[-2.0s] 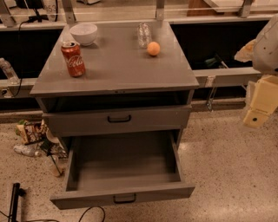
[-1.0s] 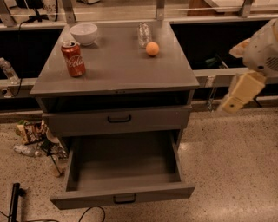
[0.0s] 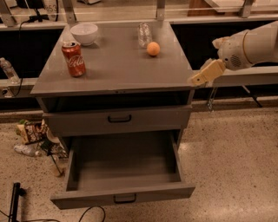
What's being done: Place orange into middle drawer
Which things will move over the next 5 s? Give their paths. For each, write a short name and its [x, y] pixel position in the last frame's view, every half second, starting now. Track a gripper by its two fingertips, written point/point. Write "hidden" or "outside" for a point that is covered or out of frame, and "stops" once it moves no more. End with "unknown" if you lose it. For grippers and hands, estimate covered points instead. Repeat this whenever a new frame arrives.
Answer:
robot gripper with yellow fingers: [189, 82]/[213, 42] [183, 72]/[209, 35] [179, 70]/[206, 33] [168, 65]/[195, 33] [156, 60]/[183, 33] [146, 56]/[172, 34] [139, 57]/[163, 36] [139, 54]/[151, 42] [142, 50]/[149, 41] [145, 50]/[151, 40] [147, 55]/[152, 45]

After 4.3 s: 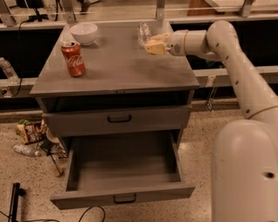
orange: [152, 46] [155, 51] [158, 56] [156, 65] [150, 79] [138, 113] [133, 131] [131, 140] [128, 156] [127, 164] [129, 167]
robot gripper with yellow fingers: [145, 48]/[150, 39] [147, 53]/[152, 43] [149, 59]/[153, 48] [147, 68]/[151, 56] [139, 82]/[145, 69] [128, 116]/[133, 103] [122, 134]/[128, 121] [121, 143]/[126, 130] [118, 159]/[123, 147] [118, 168]/[123, 156] [120, 171]/[125, 160]

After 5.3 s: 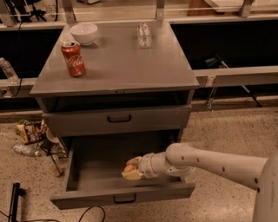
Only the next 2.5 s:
orange: [130, 170] [130, 171] [133, 175] [137, 178] [137, 175] [137, 172]
robot gripper with yellow fingers: [122, 174]/[126, 163] [121, 175]/[126, 164] [120, 178]/[131, 158] [120, 180]/[138, 150] [131, 169]/[143, 151] [141, 161]/[147, 153]

